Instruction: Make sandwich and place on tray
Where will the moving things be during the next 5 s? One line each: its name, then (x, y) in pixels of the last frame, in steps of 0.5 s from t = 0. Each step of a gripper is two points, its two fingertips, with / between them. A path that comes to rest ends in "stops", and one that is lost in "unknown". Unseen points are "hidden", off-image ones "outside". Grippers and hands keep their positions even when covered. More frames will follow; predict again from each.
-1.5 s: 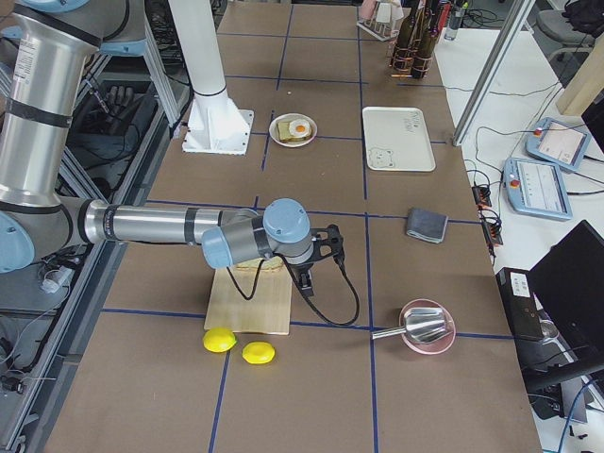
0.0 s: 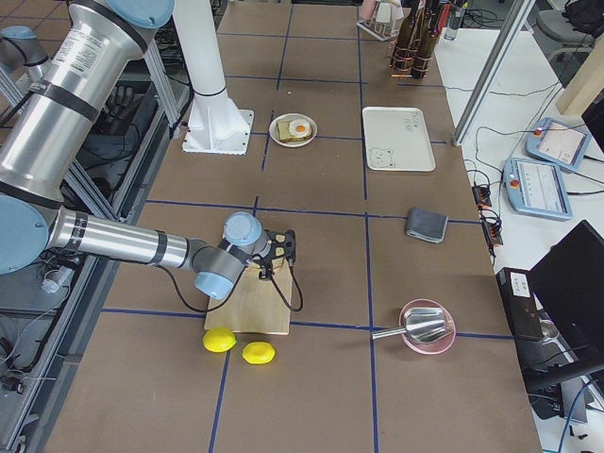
plain bread slice: (261, 256) (261, 256) (261, 255) (261, 252) (260, 249) (263, 241) (277, 218) (288, 184) (295, 142) (297, 125) (295, 124)
robot's right gripper: (272, 252)/(272, 273) (271, 257)/(271, 275) (271, 259)/(271, 272) (271, 265)/(271, 266) (270, 258)/(270, 259) (275, 241)/(275, 241) (289, 217)/(289, 217) (317, 177)/(317, 177) (324, 133)/(324, 134) (312, 117)/(312, 117) (307, 121)/(307, 122)

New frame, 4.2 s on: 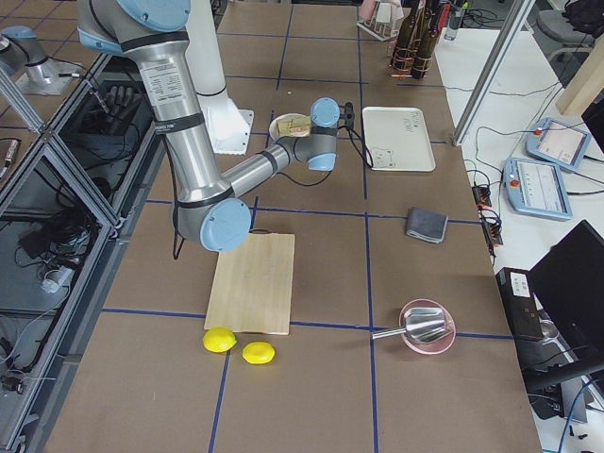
robot's left gripper: outside outside outside outside outside outside outside outside (357, 9)/(347, 14) (339, 48)/(332, 52) (316, 84)/(314, 87)
robot's right gripper: (319, 124)/(320, 124) (309, 118)/(309, 118) (305, 123)/(305, 123) (302, 125)/(302, 126) (307, 127)/(307, 131) (322, 128)/(322, 147) (346, 151)/(350, 172) (354, 203)/(365, 225) (341, 259)/(351, 288) (323, 274)/(329, 305) (317, 275)/(322, 306)

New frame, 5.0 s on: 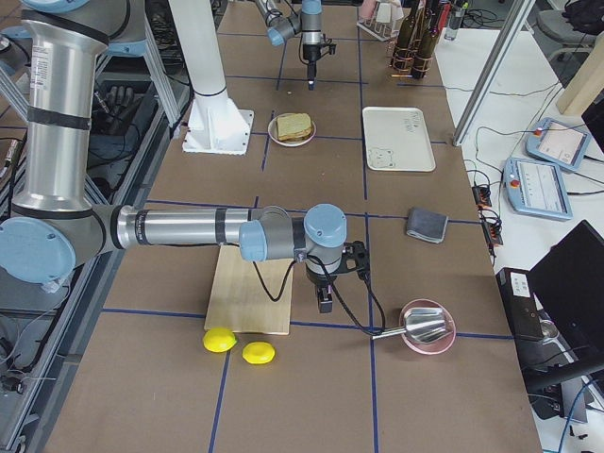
plain bread slice: (293, 124) (293, 124) (293, 124) (293, 125) (295, 125) (308, 116) (331, 108) (362, 116) (392, 124) (397, 127) (398, 129)
round white plate: (293, 130) (293, 130) (292, 131) (292, 131) (293, 130) (306, 122) (329, 114) (360, 121) (391, 128) (396, 131) (397, 134)
bread slice with fried egg: (293, 130) (293, 130) (293, 131) (293, 132) (295, 131) (308, 123) (331, 114) (362, 122) (392, 129) (397, 132) (398, 134)
robot's left gripper: (315, 85)/(313, 89) (304, 105)/(304, 108) (299, 113)/(299, 116) (295, 116)/(295, 118) (293, 118)/(293, 118) (299, 113)/(299, 113) (328, 101)/(328, 101) (366, 103)/(366, 103) (390, 112)/(390, 113) (395, 116)/(395, 117) (399, 99)/(401, 105)

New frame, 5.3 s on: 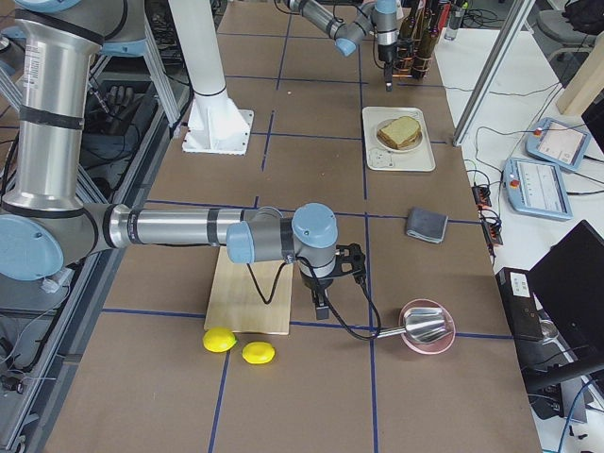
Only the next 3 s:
robot's left gripper: (390, 83)/(389, 90) (380, 36)/(375, 45) outside/(366, 4) outside outside stops

